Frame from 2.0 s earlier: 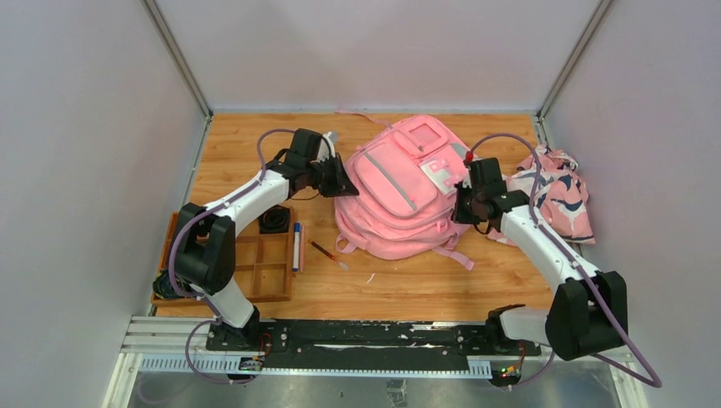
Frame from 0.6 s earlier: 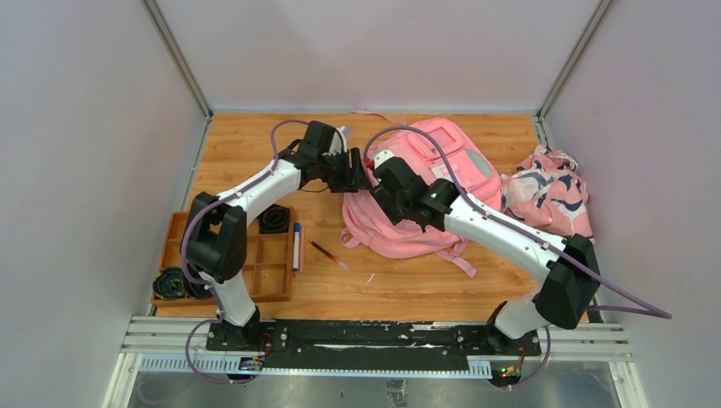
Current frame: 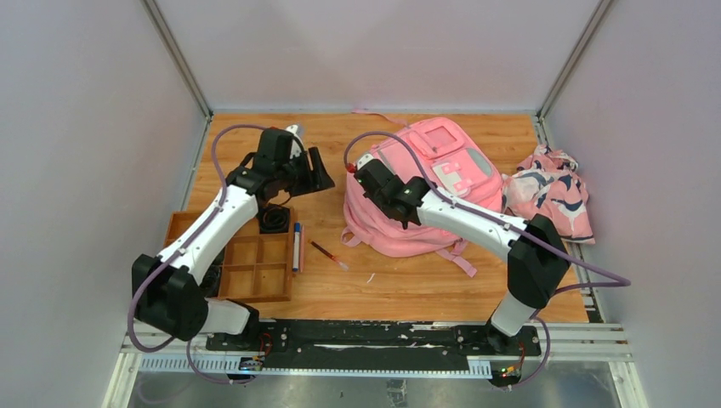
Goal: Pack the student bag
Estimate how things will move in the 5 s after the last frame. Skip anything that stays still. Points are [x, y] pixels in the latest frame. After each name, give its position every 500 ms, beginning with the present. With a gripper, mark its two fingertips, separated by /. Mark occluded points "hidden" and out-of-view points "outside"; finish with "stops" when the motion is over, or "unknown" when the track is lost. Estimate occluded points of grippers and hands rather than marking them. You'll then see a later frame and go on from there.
pink backpack: [421, 187] [421, 187] [421, 187] [421, 188] [422, 189] [422, 190] [421, 193] [421, 197] [421, 198] stops
orange pen with clear cap: [329, 255] [329, 255] [329, 255] [329, 255] [332, 253] [333, 251] [336, 245] [352, 224] [386, 218] hidden hidden
robot's left gripper: [315, 188]/[333, 183] [300, 228]/[319, 225] [299, 249]/[317, 242] [313, 259]/[330, 249] [327, 250]/[335, 245] [333, 248]/[333, 248] [330, 234]/[331, 234] [348, 216]/[348, 216] [388, 217]/[389, 217] [393, 195]/[393, 194] [394, 198]/[401, 189]
robot's right gripper: [394, 202]/[398, 198] [398, 193]/[398, 193] [400, 189]/[400, 189] [402, 190]/[402, 190] [402, 192]/[402, 192] [403, 193]/[403, 193] [406, 194]/[406, 194] [406, 198]/[406, 198] stops

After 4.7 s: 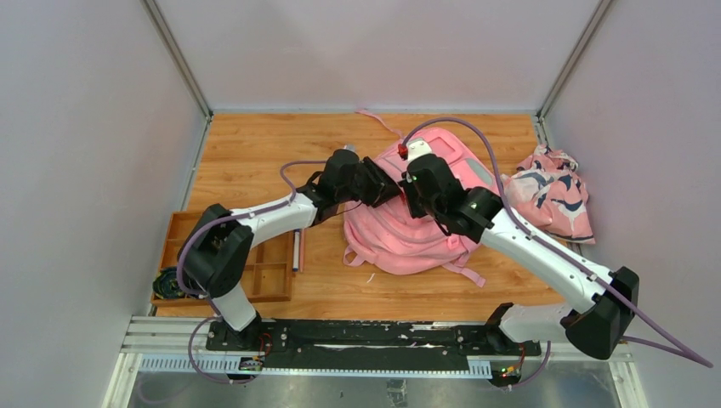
thin salmon-pink pen: [302, 249] [302, 249] [302, 249] [302, 249] [305, 249] [314, 248] [349, 226] [378, 213] [392, 207] hidden hidden
robot's left gripper: [398, 193]/[404, 184] [386, 207]/[393, 201] [313, 237]/[325, 234] [295, 248]/[309, 248] [303, 248]/[314, 249] [318, 244]/[318, 244] [345, 217]/[345, 217] [376, 212]/[376, 212] [393, 202]/[396, 198] [382, 217]/[390, 212] [306, 246]/[320, 246]

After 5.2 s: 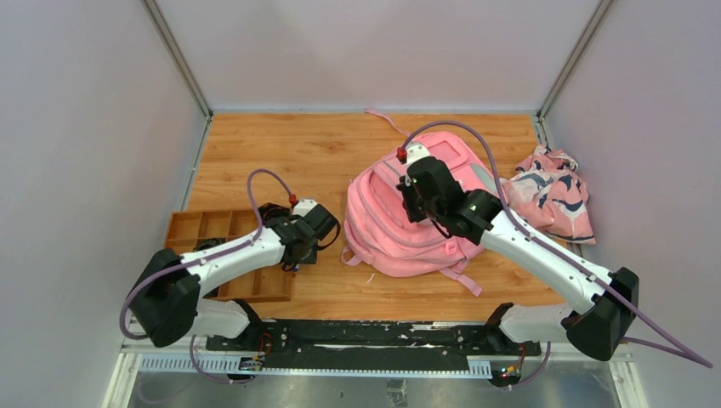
white marker with blue cap: [296, 247] [296, 247] [309, 242] [336, 227] [365, 209] [375, 199] [390, 204] [402, 207] [402, 207] hidden hidden
robot's left gripper: [291, 255]/[305, 255] [293, 252]/[307, 252] [306, 250]/[318, 251] [322, 244]/[322, 244] [368, 220]/[368, 220] [379, 209]/[379, 209] [395, 211]/[395, 210] [400, 213]/[406, 206] [372, 216]/[380, 212] [360, 181]/[373, 175] [357, 181]/[370, 178]
robot's right gripper: [405, 203]/[405, 203] [406, 204]/[406, 204] [407, 204]/[407, 204] [409, 205]/[409, 205] [411, 205]/[411, 205] [410, 205]/[410, 205] [409, 205]/[409, 205] [409, 205]/[409, 205] [407, 210]/[407, 210] [395, 223]/[402, 220] [450, 224]/[455, 224]

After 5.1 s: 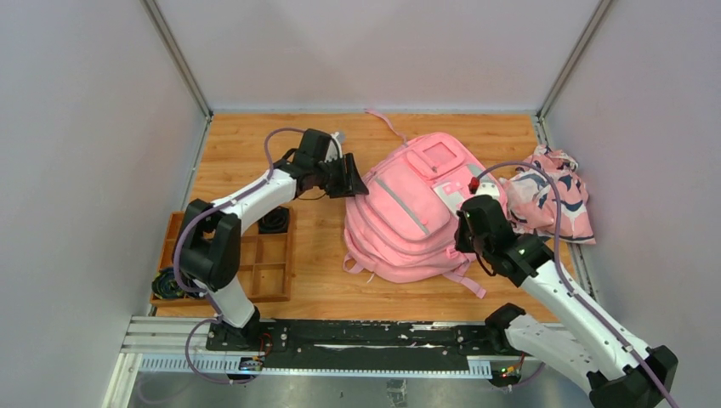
pink backpack: [420, 208] [417, 200] [395, 205] [390, 207] [389, 207] [389, 207] [388, 207] [388, 206] stops
robot's left gripper: [357, 194]/[368, 191] [357, 208]/[366, 206] [379, 260]/[393, 263] [345, 231]/[362, 238] [358, 237]/[369, 244] [371, 244]/[371, 244] [380, 259]/[380, 259] [365, 242]/[383, 254] [362, 234]/[380, 242] [400, 254]/[409, 262] [369, 228]/[381, 233]
robot's right gripper: [457, 234]/[459, 234] [451, 228]/[453, 228] [453, 189]/[461, 189] [423, 209]/[435, 207] [424, 234]/[436, 232] [426, 235]/[437, 234] [422, 238]/[433, 237] [427, 236]/[441, 235] [429, 241]/[443, 239] [430, 242]/[443, 241] [410, 255]/[422, 251]

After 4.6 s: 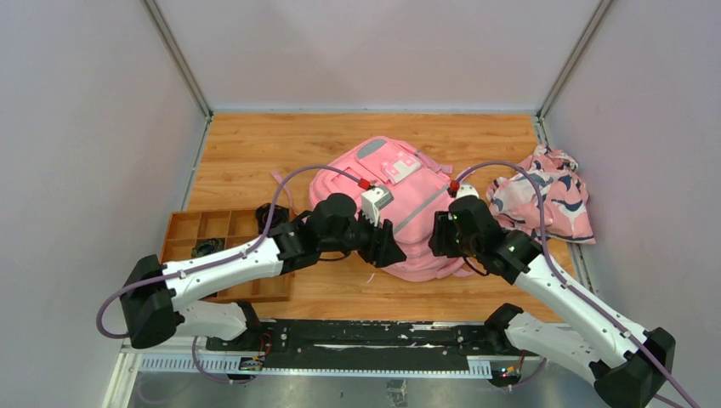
pink backpack: [391, 206] [395, 206] [398, 206] [398, 204] stops
robot's left gripper: [397, 249]/[406, 257] [358, 219]/[370, 222] [354, 226]/[368, 225] [367, 229]/[380, 226] [372, 225]/[386, 221] [377, 226]/[389, 220] [386, 220]/[386, 220] [370, 210]/[371, 210] [385, 238]/[405, 234] [406, 236]/[424, 228] [411, 227]/[411, 227]
robot's right gripper: [430, 243]/[443, 241] [401, 257]/[414, 253] [385, 251]/[399, 248] [392, 243]/[400, 243] [395, 240]/[395, 240] [400, 243]/[400, 243] [416, 249]/[416, 249] [451, 240]/[451, 240] [447, 243]/[447, 243] stops

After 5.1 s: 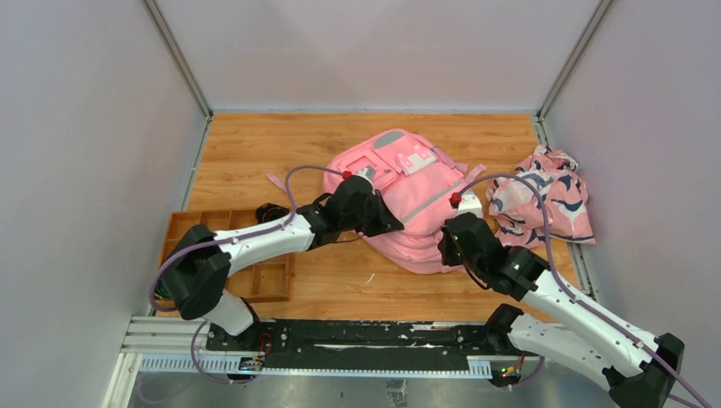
robot's left gripper: [401, 225]/[401, 225] [356, 223]/[356, 223] [348, 199]/[363, 202] [360, 234]/[382, 233] [376, 230]/[395, 220] [382, 224]/[387, 221] [362, 208]/[362, 208] [371, 229]/[391, 220] [386, 226]/[399, 216] [381, 215]/[381, 215] [369, 215]/[369, 215]
robot's right gripper: [442, 244]/[442, 244] [446, 239]/[446, 239] [434, 240]/[434, 240] [419, 245]/[419, 245] [417, 246]/[417, 246] [420, 245]/[420, 245] [430, 244]/[430, 244] [425, 244]/[425, 244] [423, 245]/[423, 245] [427, 241]/[427, 241] [443, 236]/[443, 236]

